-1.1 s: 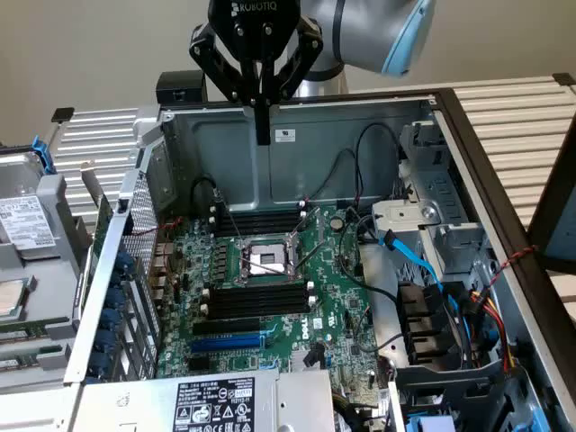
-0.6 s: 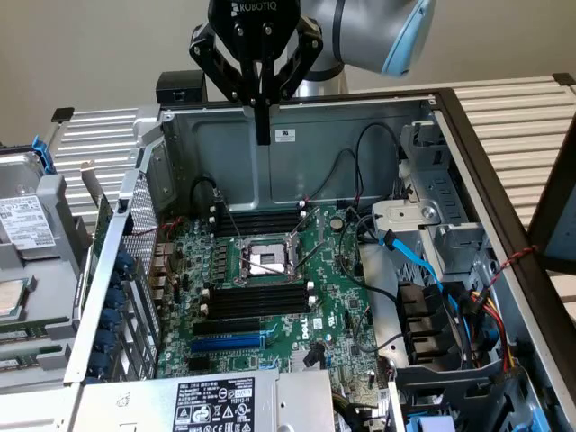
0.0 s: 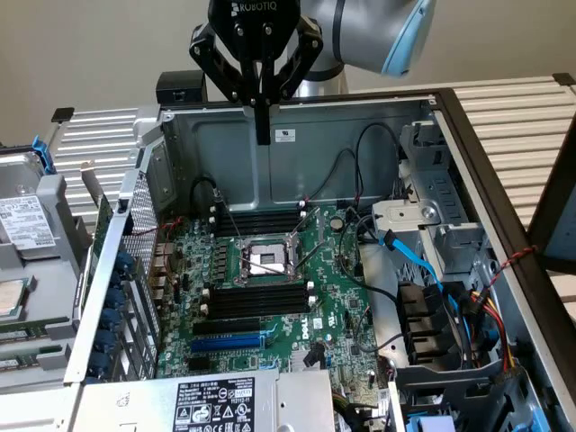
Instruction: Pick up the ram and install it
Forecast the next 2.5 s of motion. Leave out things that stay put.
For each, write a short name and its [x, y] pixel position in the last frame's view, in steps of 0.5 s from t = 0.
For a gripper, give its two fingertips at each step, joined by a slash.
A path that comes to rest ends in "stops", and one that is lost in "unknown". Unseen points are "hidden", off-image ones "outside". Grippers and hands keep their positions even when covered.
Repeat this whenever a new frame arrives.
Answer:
black Robotiq gripper: [260, 144]/[267, 144] [255, 145]/[262, 145] [246, 147]/[253, 147] [225, 150]/[233, 150] [205, 153]/[212, 152] [184, 156]/[191, 155]

